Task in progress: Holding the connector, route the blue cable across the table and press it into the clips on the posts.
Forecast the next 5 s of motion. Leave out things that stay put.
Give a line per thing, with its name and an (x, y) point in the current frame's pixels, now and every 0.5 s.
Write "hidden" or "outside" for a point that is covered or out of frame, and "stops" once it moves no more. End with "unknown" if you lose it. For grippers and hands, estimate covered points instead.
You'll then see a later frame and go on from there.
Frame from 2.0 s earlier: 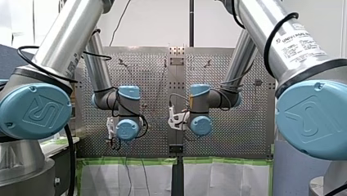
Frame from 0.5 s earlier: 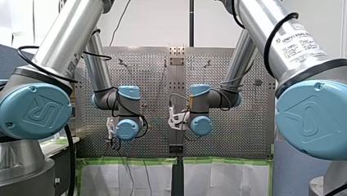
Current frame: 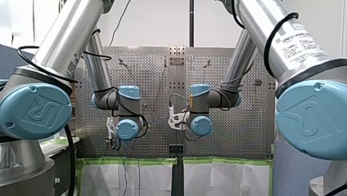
thin blue cable with connector: (138, 160) (141, 160) (142, 160) (142, 160) (141, 160) (140, 160) (140, 160) (139, 160) (136, 160) (134, 158) (128, 151)
robot's left gripper: (141, 118) (141, 118) (141, 118) (141, 118) (141, 118) (141, 118) (141, 118) (141, 118) (138, 117) (138, 117) (136, 103)
robot's right gripper: (185, 117) (185, 117) (185, 117) (185, 117) (185, 117) (185, 117) (185, 117) (185, 117) (181, 125) (182, 132) (172, 114)

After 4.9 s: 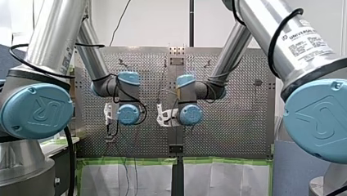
thin blue cable with connector: (130, 152) (124, 146) (121, 144) (120, 141) (119, 138) (119, 135) (118, 134) (118, 133) (117, 131) (116, 130) (115, 129)
robot's left gripper: (137, 107) (129, 94) (122, 85) (122, 78) (120, 68) (120, 66) (117, 64) (117, 60) (116, 61) (113, 60) (113, 61)
robot's right gripper: (174, 118) (167, 97) (160, 92) (156, 85) (153, 84) (149, 78) (149, 71) (148, 59) (145, 59) (144, 56) (143, 58)

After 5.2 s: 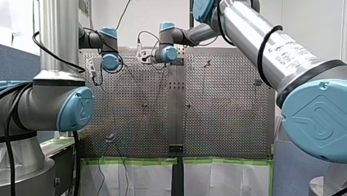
thin blue cable with connector: (115, 129) (113, 130) (112, 131) (110, 131) (109, 132) (110, 131) (112, 130) (120, 129) (128, 127) (132, 126) (133, 126)
robot's left gripper: (113, 60) (112, 62) (111, 61) (108, 65) (106, 74) (105, 68) (104, 75) (112, 76) (120, 80) (126, 77) (129, 74)
robot's right gripper: (144, 60) (146, 63) (147, 63) (149, 63) (151, 63) (152, 62) (148, 58) (146, 55) (146, 48) (145, 52) (142, 53)

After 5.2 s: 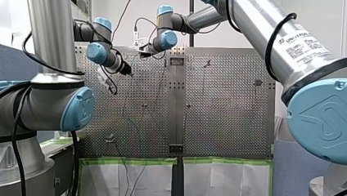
thin blue cable with connector: (134, 126) (133, 125) (133, 125) (127, 125) (120, 126) (113, 127) stops
robot's left gripper: (130, 69) (132, 68) (131, 62) (125, 67) (115, 57) (113, 61) stops
robot's right gripper: (141, 53) (141, 54) (141, 54) (141, 54) (139, 53) (139, 59) (140, 58) (141, 60) (143, 64) (146, 65) (148, 65)

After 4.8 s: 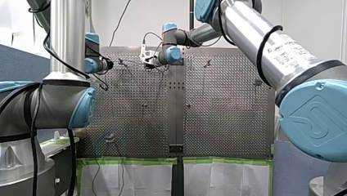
robot's left gripper: (111, 62) (110, 62) (106, 65) (107, 69) (114, 67) (113, 67) (110, 63) (108, 65) (108, 66) (103, 69) (111, 72)
robot's right gripper: (147, 65) (151, 65) (151, 64) (149, 61) (147, 61) (146, 60) (147, 60) (149, 60) (152, 60) (150, 60) (149, 50)

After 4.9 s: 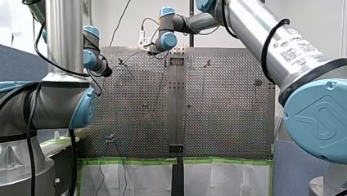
thin blue cable with connector: (115, 127) (126, 127) (138, 128) (140, 129) (137, 129) (137, 130) (136, 130) (135, 131) (134, 131) (129, 130) (127, 129)
robot's left gripper: (110, 71) (117, 77) (115, 72) (121, 71) (127, 76) (132, 71) (132, 72) (130, 74) (130, 73) (129, 71) (121, 56)
robot's right gripper: (149, 51) (147, 50) (150, 48) (147, 59) (144, 57) (141, 59) (141, 60) (142, 60) (142, 60) (142, 60) (140, 55)

